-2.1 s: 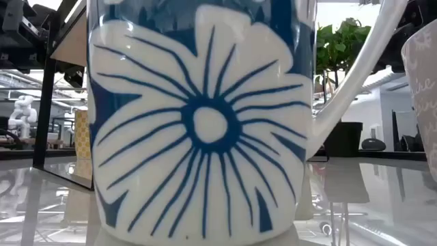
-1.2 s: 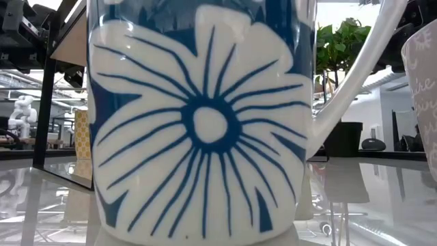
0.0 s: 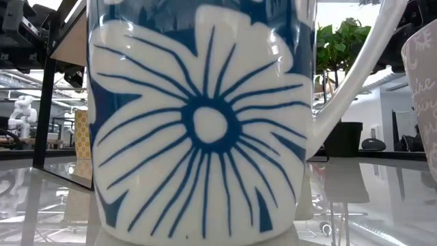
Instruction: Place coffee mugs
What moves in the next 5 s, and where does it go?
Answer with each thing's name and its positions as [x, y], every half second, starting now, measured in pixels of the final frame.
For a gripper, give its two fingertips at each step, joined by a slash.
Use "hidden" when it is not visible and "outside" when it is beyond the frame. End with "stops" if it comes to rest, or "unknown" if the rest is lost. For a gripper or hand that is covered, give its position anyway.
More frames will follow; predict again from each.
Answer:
robot's right gripper: [350, 54]/[350, 54] [350, 54]/[350, 54] [350, 54]/[350, 54] [350, 54]/[350, 54] [350, 54]/[350, 54] [349, 50]/[349, 50] [354, 24]/[354, 24] outside outside outside outside

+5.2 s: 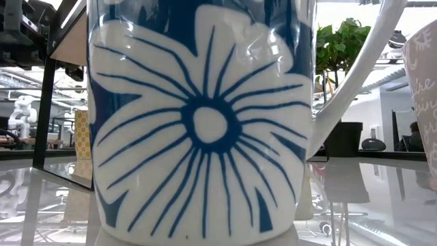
robot's left gripper: [117, 35]/[117, 35] [117, 33]/[117, 33] [118, 41]/[118, 41] [120, 44]/[120, 44] [120, 44]/[120, 44] [120, 52]/[120, 52] [121, 58]/[121, 58] [121, 58]/[121, 58] [121, 58]/[121, 58] [122, 64]/[122, 64] [122, 64]/[122, 64]
robot's right gripper: outside outside outside [308, 1]/[308, 1] outside outside outside outside outside outside [431, 23]/[431, 24]

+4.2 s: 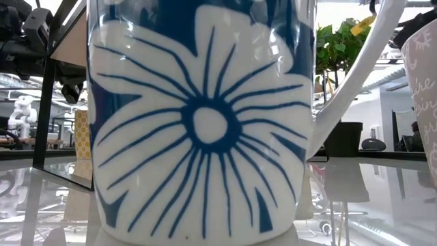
black mug: hidden hidden hidden [322, 1] hidden hidden hidden hidden [309, 33] [306, 38] [307, 40]
robot's left gripper: [121, 58]/[121, 58] [122, 66]/[122, 66] [123, 64]/[123, 64] [123, 64]/[123, 64] [122, 66]/[122, 66] [122, 66]/[122, 66] [122, 66]/[122, 66] [122, 65]/[122, 65] [122, 65]/[122, 65] [122, 65]/[122, 65] [125, 49]/[125, 49]
robot's right gripper: outside outside [402, 4]/[402, 5] outside outside outside [288, 6]/[288, 6] [314, 23]/[314, 23] [325, 41]/[325, 41] [323, 45]/[323, 45] [324, 49]/[325, 49]

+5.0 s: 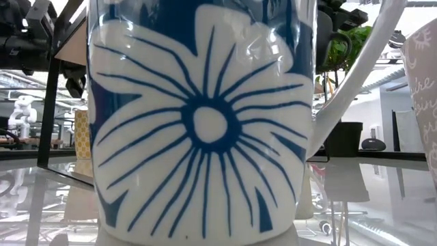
black mug: [307, 40] [307, 42] [307, 43] [306, 44] [305, 44] [305, 44] [297, 47] [288, 48] [294, 46] [299, 47] [297, 48]
robot's right gripper: [324, 49]/[325, 49] [328, 53]/[331, 54] [321, 53]/[327, 55] [313, 53]/[319, 54] [306, 49]/[316, 53] [298, 47]/[317, 54] [296, 46]/[309, 52] [294, 45]/[294, 46] [312, 44]/[313, 45] [311, 45]/[314, 46] [306, 42]/[316, 46]

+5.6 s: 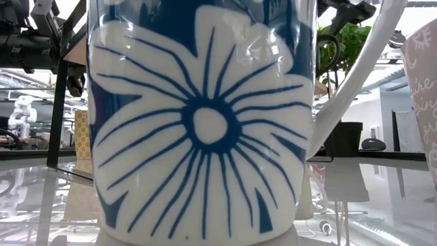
robot's left gripper: [126, 46]/[126, 46] [131, 20]/[131, 20] [164, 17]/[164, 17] [162, 2]/[162, 2] [158, 46]/[158, 46] [156, 77]/[154, 75] [161, 94]/[157, 93] [161, 112]/[158, 112] [157, 122]/[156, 122] [188, 66]/[188, 66] [209, 9]/[209, 8]
robot's right gripper: [310, 34]/[327, 42] [319, 15]/[334, 24] [318, 14]/[332, 24] [317, 20]/[332, 29] [317, 32]/[332, 40] [312, 30]/[327, 39] [306, 27]/[321, 36] [305, 26]/[319, 35] [302, 24]/[316, 34] [302, 24]/[316, 34] [296, 28]/[310, 38]

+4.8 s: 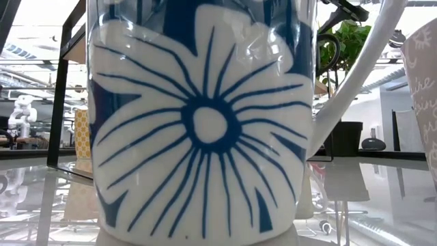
robot's left gripper: [204, 26]/[204, 26] outside [239, 8]/[239, 8] [243, 33]/[243, 32] [243, 45]/[243, 44] [248, 46]/[248, 42] [239, 23]/[241, 18] [217, 6]/outside [223, 49]/[223, 46] [234, 55]/[234, 54] [239, 56]/[239, 56]
robot's right gripper: [301, 26]/[315, 36] [293, 23]/[306, 34] [299, 18]/[312, 29] [304, 16]/[316, 27] [309, 13]/[322, 24] [311, 11]/[323, 23] [311, 11]/[323, 23] [311, 11]/[323, 23] [309, 7]/[321, 20] [305, 4]/[317, 18] [292, 11]/[304, 24]

